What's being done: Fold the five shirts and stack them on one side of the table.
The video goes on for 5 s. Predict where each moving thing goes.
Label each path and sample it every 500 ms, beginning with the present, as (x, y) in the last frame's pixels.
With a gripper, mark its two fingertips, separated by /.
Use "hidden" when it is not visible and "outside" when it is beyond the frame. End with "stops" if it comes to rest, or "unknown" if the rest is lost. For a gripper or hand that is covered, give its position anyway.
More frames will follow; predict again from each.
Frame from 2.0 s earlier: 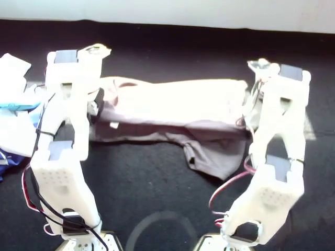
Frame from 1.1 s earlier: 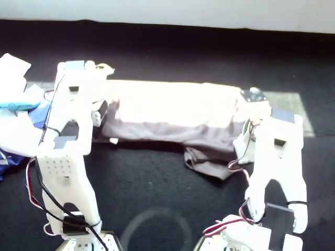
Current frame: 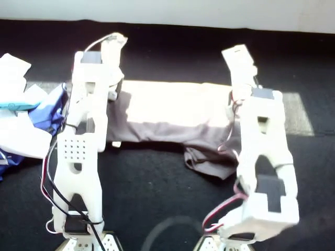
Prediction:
gray-brown shirt: (174, 118) (171, 111) stops
left gripper: (112, 101)/(109, 100) (107, 88)/(103, 87) (104, 89)/(98, 89) (102, 91)/(94, 90) (106, 117)/(96, 115) (101, 117)/(96, 116) stops
right gripper: (234, 114)/(238, 113) (232, 101)/(236, 100) (226, 103)/(233, 102) (221, 105)/(231, 104) (206, 124)/(217, 122) (198, 144)/(208, 141) (196, 142)/(206, 139) (195, 136)/(204, 133) (195, 134)/(202, 132) (197, 134)/(201, 132) (201, 133)/(205, 131)

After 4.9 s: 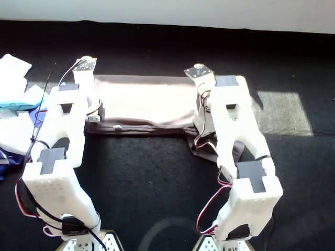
gray-brown shirt: (170, 110) (170, 110) (170, 110) (170, 110) (170, 110) (170, 110) (170, 110) (169, 107) (165, 102) stops
right gripper: (202, 130)/(205, 129) (198, 142)/(202, 140) (210, 135)/(214, 134) (221, 132)/(229, 131) (215, 139)/(221, 139) (209, 147)/(214, 146) (206, 151)/(210, 149) (217, 132)/(220, 131) (227, 98)/(230, 97) (234, 89)/(238, 89) (221, 98)/(230, 98)

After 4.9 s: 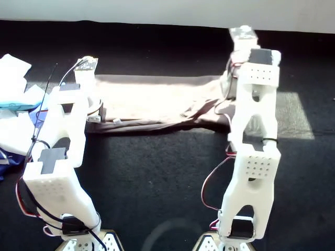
gray-brown shirt: (165, 102) (165, 102) (165, 102) (165, 102) (165, 102) (163, 103) (161, 104) (153, 106) (167, 105) (185, 101) (189, 100)
left gripper: (100, 116)/(97, 115) (100, 116)/(97, 115) (100, 116)/(97, 115) (100, 112)/(94, 112) (100, 107)/(86, 111) (97, 106)/(83, 111) (92, 108)/(85, 109) (83, 109)/(80, 108) (131, 103)/(128, 101) (189, 96)/(186, 94) (211, 93)/(206, 91)
right gripper: (226, 96)/(236, 97) (198, 105)/(207, 104) (199, 101)/(203, 100) (206, 98)/(210, 97) (209, 104)/(213, 103) (218, 115)/(222, 114) (233, 123)/(237, 124) (237, 151)/(241, 151) (247, 173)/(250, 174) (250, 176)/(253, 177) (250, 176)/(253, 177)

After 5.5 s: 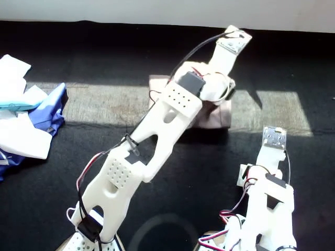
left gripper: (222, 95)/(213, 90) (195, 101)/(186, 97) (217, 117)/(214, 115) (200, 97)/(197, 95) (202, 90)/(198, 88) (213, 75)/(210, 73) (216, 81)/(213, 79) (217, 86)/(214, 85) (164, 79)/(160, 78) (99, 104)/(95, 104) (96, 147)/(92, 147)
right gripper: (250, 176)/(253, 177) (250, 176)/(253, 177) (250, 176)/(253, 177) (250, 176)/(253, 177) (250, 176)/(253, 177) (250, 176)/(253, 177) (250, 176)/(253, 177) (250, 176)/(253, 177) (252, 164)/(255, 165) (247, 118)/(254, 120) (226, 102)/(239, 104)

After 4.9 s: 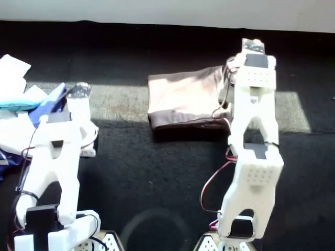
gray-brown shirt: (190, 99) (196, 98) (201, 97) (247, 94) (279, 92) (282, 93) stops
left gripper: (96, 146)/(92, 146) (96, 149)/(93, 149) (97, 153)/(93, 153) (97, 154)/(94, 154) (97, 154)/(94, 154) (88, 147)/(85, 147) (59, 140)/(47, 144) (50, 138)/(31, 146) (56, 140)/(35, 148) (57, 142)/(35, 150) (57, 143)/(35, 150)
right gripper: (226, 103)/(239, 105) (229, 99)/(238, 100) (233, 94)/(238, 96) (277, 91)/(281, 93) (308, 90)/(311, 92) (313, 93)/(319, 96) (315, 92)/(324, 96) (322, 90)/(330, 94) (319, 94)/(327, 98) (310, 97)/(319, 100) (310, 99)/(317, 102)

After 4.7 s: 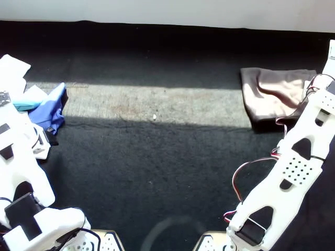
gray-brown shirt: (283, 94) (283, 94) (283, 95) (288, 95) stops
left gripper: (57, 143)/(35, 150) (57, 143)/(35, 150) (58, 143)/(35, 150) (58, 143)/(35, 150) (61, 142)/(38, 149) (62, 142)/(38, 149) (62, 142)/(38, 149) (62, 142)/(38, 149) (55, 139)/(33, 145) (45, 140)/(24, 145) (43, 143)/(22, 149)
right gripper: (308, 97)/(316, 100) (312, 101)/(318, 104) (315, 106)/(319, 108) (323, 110)/(327, 112) (319, 96)/(323, 98) (314, 88)/(318, 89) (309, 82)/(313, 83) (305, 76)/(308, 77) (311, 74)/(314, 75) (303, 59)/(307, 60) (304, 39)/(310, 38)

